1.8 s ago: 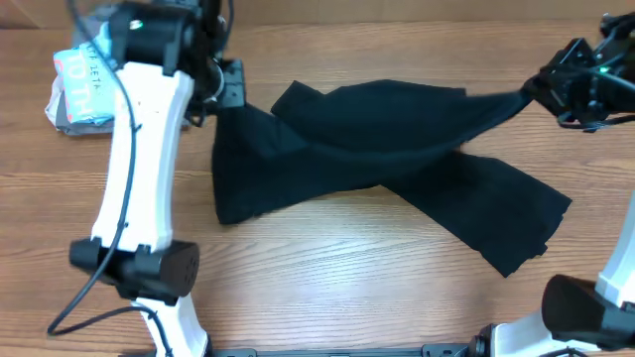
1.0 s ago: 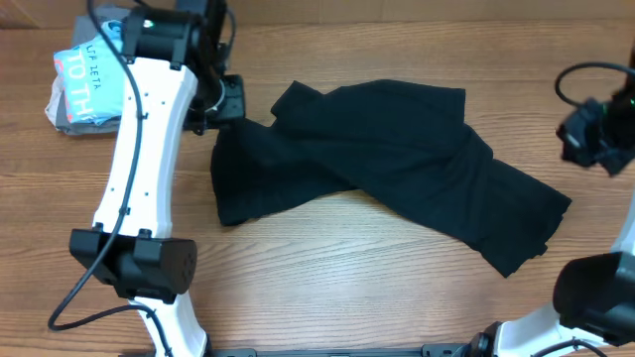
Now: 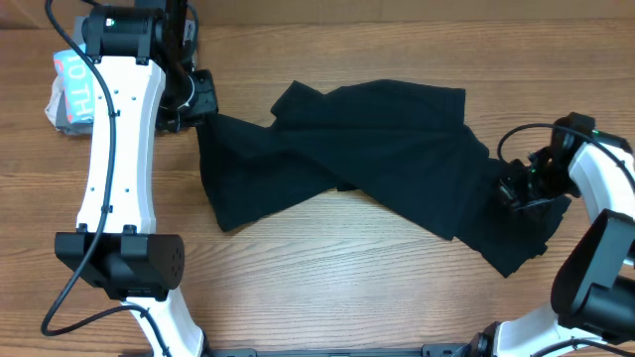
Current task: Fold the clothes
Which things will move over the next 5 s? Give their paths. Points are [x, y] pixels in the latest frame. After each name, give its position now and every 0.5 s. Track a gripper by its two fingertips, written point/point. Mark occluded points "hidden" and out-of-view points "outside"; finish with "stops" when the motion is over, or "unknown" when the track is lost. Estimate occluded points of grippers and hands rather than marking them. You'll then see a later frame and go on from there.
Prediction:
black t-shirt: [352, 153] [352, 153] [352, 153] [360, 153] [365, 158] [369, 162] [370, 163] [371, 164] [366, 166] [361, 168] [357, 168]
black garment with white logo: [476, 198] [476, 198] [476, 198] [502, 192] [522, 197] [538, 202] [539, 203] [540, 204] [544, 205] stops
robot's left gripper: [199, 124]/[199, 123] [198, 124]/[199, 123] [199, 124]/[199, 123] [194, 123]/[195, 123] [178, 124]/[178, 123] [178, 122]/[178, 122] [178, 123]/[178, 123] [178, 124]/[179, 124] [166, 125]/[166, 124] [155, 123]/[155, 123] [154, 125]/[154, 125]
robot's right gripper: [488, 204]/[488, 204] [484, 197]/[484, 197] [486, 199]/[486, 199] [528, 187]/[528, 187] outside [540, 159]/[540, 159] [491, 176]/[491, 176] [517, 186]/[517, 186] outside [519, 150]/[519, 150] [484, 175]/[484, 175]

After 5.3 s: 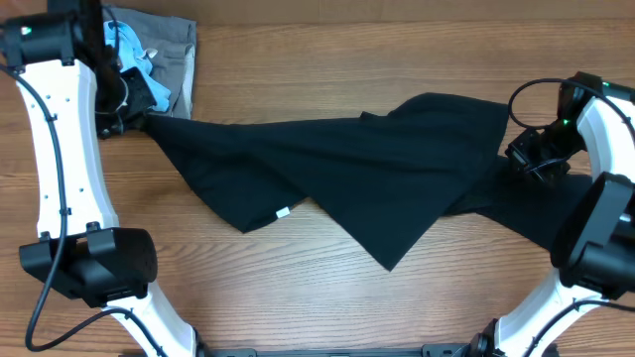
black garment with white logo: [547, 206] [547, 206] [554, 202] [567, 214] [567, 214] [567, 214] [567, 214] [601, 222] [619, 226] stops
robot's left gripper: [141, 127]/[141, 127] [137, 128]/[138, 128] [138, 128]/[138, 128] [137, 128]/[138, 128] [140, 127]/[140, 127] [142, 127]/[142, 127] [142, 128]/[142, 127] [142, 128]/[143, 128] [145, 128]/[146, 127] [167, 125]/[167, 124] [174, 123]/[174, 123]
robot's right gripper: [507, 178]/[507, 178] [477, 191]/[478, 191] [523, 191]/[523, 191] [625, 242]/[625, 242] [599, 162]/[600, 165] [494, 191]/[495, 193] [489, 206]/[492, 210] [559, 189]/[562, 197] [617, 153]/[621, 188] [525, 122]/[550, 157] [439, 193]/[475, 214]

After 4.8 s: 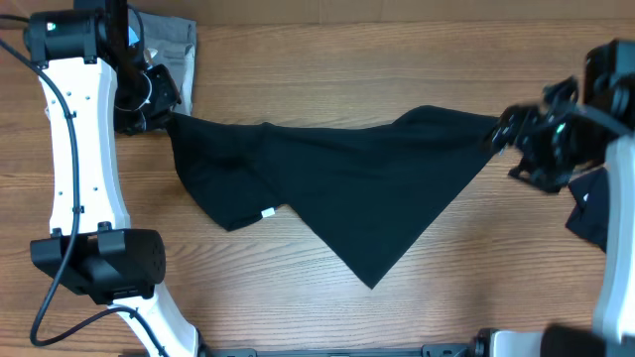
black t-shirt: [347, 178] [347, 178] [347, 178] [347, 178] [347, 178] [347, 178] [339, 169] [352, 175] [372, 194] [378, 105] [378, 63]
robot's left gripper: [171, 124]/[172, 123] [182, 123]/[182, 123] [185, 123]/[185, 123] [185, 123]/[185, 123] [185, 123]/[185, 123] [185, 123]/[185, 123] [205, 117]/[205, 117] [202, 156]/[202, 156] [182, 83]/[183, 83] outside [161, 52]/[161, 52]
robot's right gripper: [475, 149]/[508, 175] [379, 248]/[413, 265] [367, 274]/[400, 288] [365, 273]/[397, 285] [369, 277]/[389, 285] [377, 280]/[377, 280] [420, 216]/[420, 216] [514, 137]/[514, 137] [507, 61]/[507, 61] outside [581, 53]/[581, 53]

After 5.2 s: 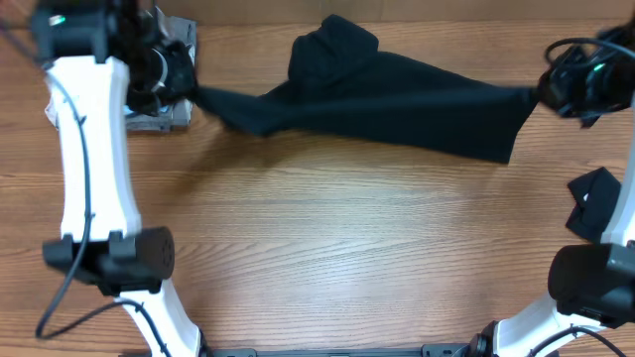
black t-shirt: [372, 97] [362, 119] [369, 135] [373, 153] [374, 157] [374, 157] [374, 157] [374, 157] [375, 159] [377, 164] [376, 169]
robot's left gripper: [192, 100]/[192, 100] [228, 171]/[229, 171] [247, 216]/[247, 215] [229, 247]/[248, 244] [248, 210]/[253, 209] [263, 185]/[264, 185] [265, 188]/[265, 188] [241, 198]/[241, 198] [239, 200]/[239, 200] [242, 220]/[243, 220] [241, 234]/[241, 234]
robot's right gripper: [530, 99]/[530, 99] [529, 148]/[529, 148] [549, 167]/[553, 171] [532, 184]/[553, 202] [531, 175]/[552, 194] [486, 209]/[487, 209] [465, 238]/[466, 239] [465, 251]/[465, 251] [485, 261]/[485, 261] [509, 277]/[509, 277] [533, 276]/[533, 276]

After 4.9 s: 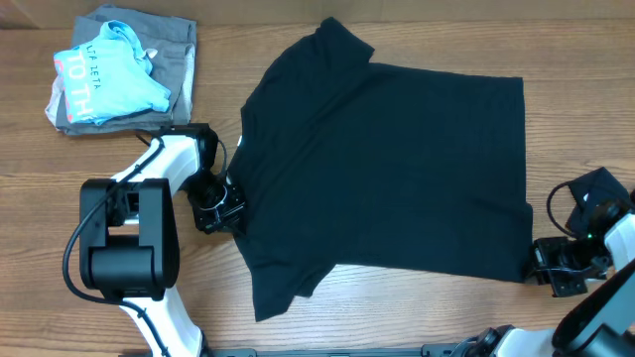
black t-shirt: [376, 169] [376, 169] [376, 169] [376, 169] [376, 169] [382, 170] [387, 172] stops
robot's left gripper: [243, 233]/[243, 233] [236, 201]/[236, 201] [278, 210]/[278, 210] [276, 223]/[276, 223] [272, 228]/[272, 228] [271, 230]/[271, 230] [269, 235]/[269, 235] [268, 213]/[268, 213] [239, 210]/[280, 204] [293, 253]/[332, 262] [268, 268]/[320, 271]
robot's right gripper: [527, 280]/[527, 280] [531, 213]/[534, 222] [493, 168]/[494, 169] [503, 166]/[504, 167] [505, 169]/[506, 169] [515, 163]/[516, 164] [532, 165]/[533, 167] [539, 128]/[560, 153] [564, 118]/[600, 167] [555, 171]/[598, 221] [519, 215]/[560, 262]

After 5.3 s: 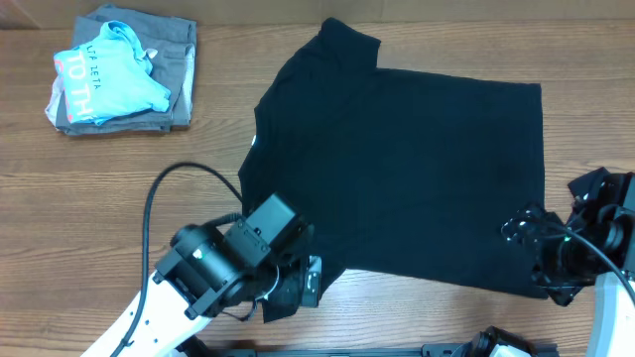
robot's left gripper: [259, 284]/[315, 285] [256, 306]/[303, 297] [247, 306]/[284, 297] [248, 311]/[279, 303] [257, 308]/[279, 303] [265, 309]/[276, 306] [265, 309]/[276, 307] [265, 309]/[277, 307] [265, 310]/[278, 307] [265, 310]/[277, 307] [268, 314]/[268, 314]
robot's right gripper: [497, 229]/[534, 274] [488, 237]/[524, 282] [489, 234]/[524, 278] [499, 232]/[530, 282] [498, 241]/[525, 292] [508, 245]/[527, 299] [517, 253]/[523, 306] [525, 254]/[529, 304] [531, 257]/[533, 305] [520, 265]/[522, 310] [519, 287]/[519, 293]

